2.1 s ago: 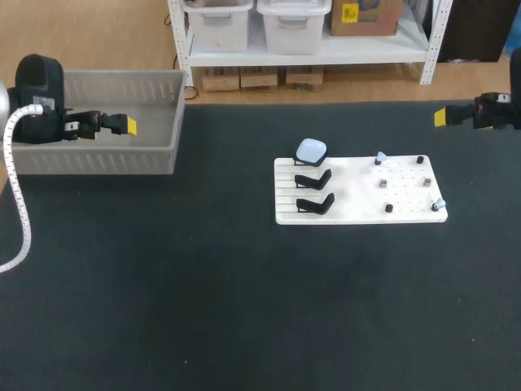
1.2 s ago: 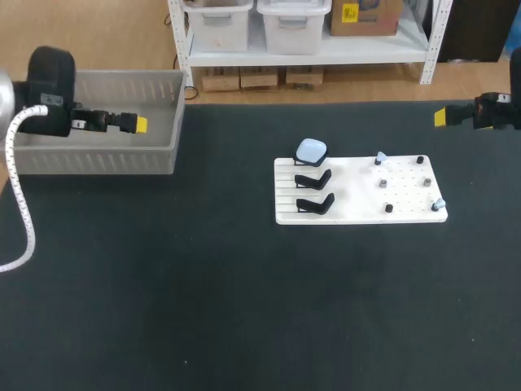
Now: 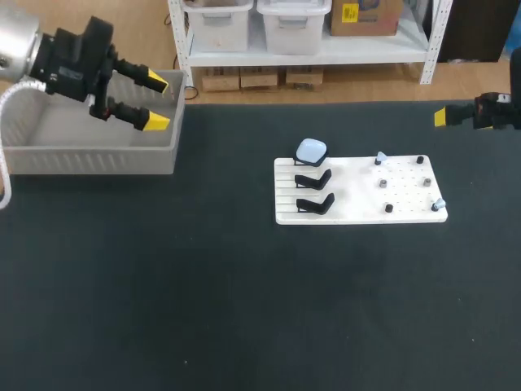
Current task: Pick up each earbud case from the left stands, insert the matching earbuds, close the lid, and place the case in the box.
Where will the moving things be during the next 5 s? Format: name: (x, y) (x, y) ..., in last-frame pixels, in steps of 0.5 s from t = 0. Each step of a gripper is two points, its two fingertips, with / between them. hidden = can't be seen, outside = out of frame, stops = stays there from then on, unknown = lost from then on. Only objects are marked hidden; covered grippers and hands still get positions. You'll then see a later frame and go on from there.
robot's left gripper: (165, 88)/(166, 122) (166, 90)/(164, 120) (202, 101)/(199, 133) (232, 110)/(226, 141) (253, 123)/(247, 155) (268, 136)/(264, 160) (278, 139)/(275, 165) (282, 145)/(281, 169) (287, 140)/(286, 161) (292, 144)/(292, 157) (295, 144)/(295, 159)

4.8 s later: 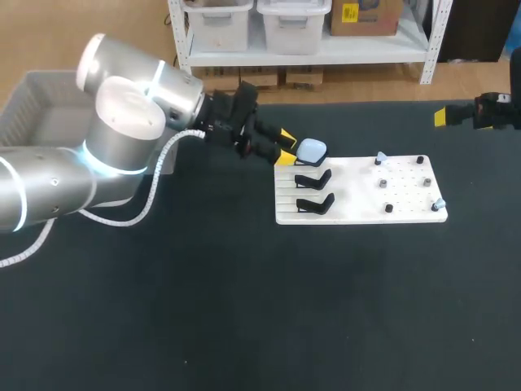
light blue earbud case: (311, 151) (311, 151) (311, 151) (311, 151) (306, 139) (295, 112) (286, 94) (285, 101) (283, 108) stops
robot's left gripper: (293, 144)/(293, 159) (299, 146)/(299, 160) (303, 146)/(303, 159) (306, 149)/(306, 157) (302, 143)/(302, 150) (286, 100)/(286, 108) (282, 92)/(281, 99) (279, 102)/(280, 110) (279, 108)/(279, 117) stops

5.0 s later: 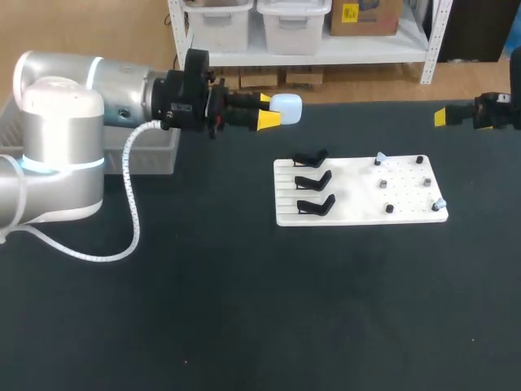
robot's right gripper: (437, 121)/(473, 124) (419, 126)/(454, 123) (378, 139)/(414, 125) (317, 132)/(355, 115) (288, 124)/(329, 108) (287, 122)/(329, 107) (286, 120)/(330, 106) (288, 117)/(331, 104) (292, 103)/(336, 91) (295, 107)/(340, 94) (294, 114)/(338, 100)

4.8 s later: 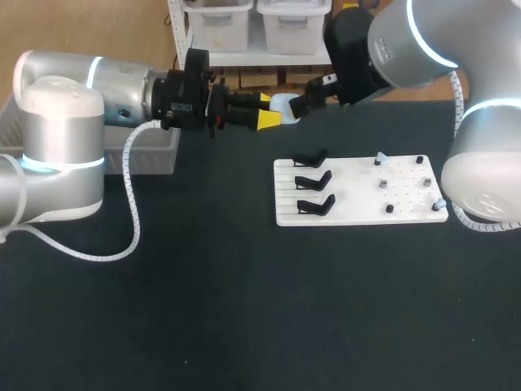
robot's right gripper: (296, 114)/(340, 101) (294, 108)/(338, 95) (303, 88)/(346, 71) (351, 99)/(397, 74) (394, 139)/(438, 116) (420, 180)/(464, 158) (420, 208)/(464, 187) (426, 209)/(461, 193) (433, 205)/(454, 195) (434, 208)/(454, 199) (434, 209)/(452, 200)

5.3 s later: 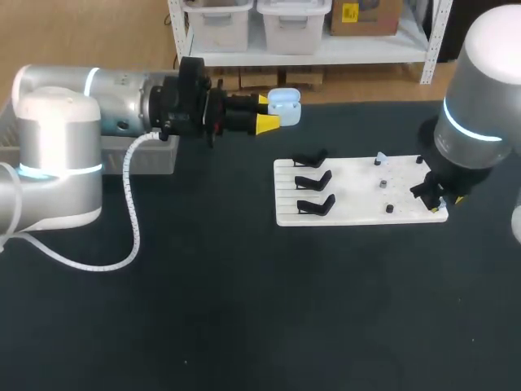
light blue earbud: (439, 204) (440, 204) (441, 204) (439, 196) (431, 173) (415, 164) (412, 158) (392, 136) (373, 132) (368, 125) (336, 113)
robot's right gripper: (434, 208)/(451, 200) (435, 208)/(449, 203) (438, 207)/(449, 202) (436, 202)/(445, 199) (428, 176)/(437, 172) (411, 167)/(423, 164) (408, 161)/(420, 159) (384, 134)/(395, 136) (372, 136)/(383, 139) (370, 129)/(381, 132) (336, 117)/(345, 121)

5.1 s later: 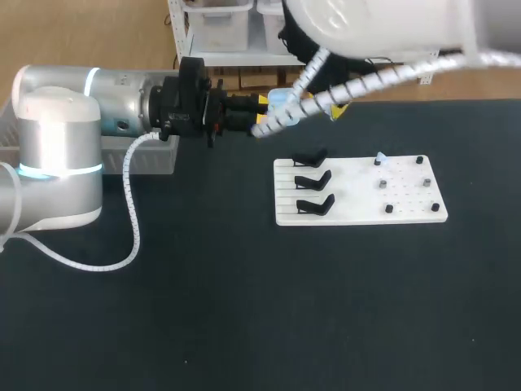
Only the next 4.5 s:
light blue earbud: (328, 110) (323, 108) (322, 107) (317, 104) (304, 95) (291, 99) (291, 99) (291, 101) (292, 103) (294, 106)
robot's right gripper: (330, 113)/(339, 118) (322, 109)/(331, 112) (320, 107)/(329, 110) (321, 105)/(330, 109) (303, 94)/(311, 98) (290, 98)/(297, 102) (289, 99)/(296, 102) (290, 101)/(297, 105) (291, 102)/(298, 105) (293, 104)/(299, 108)

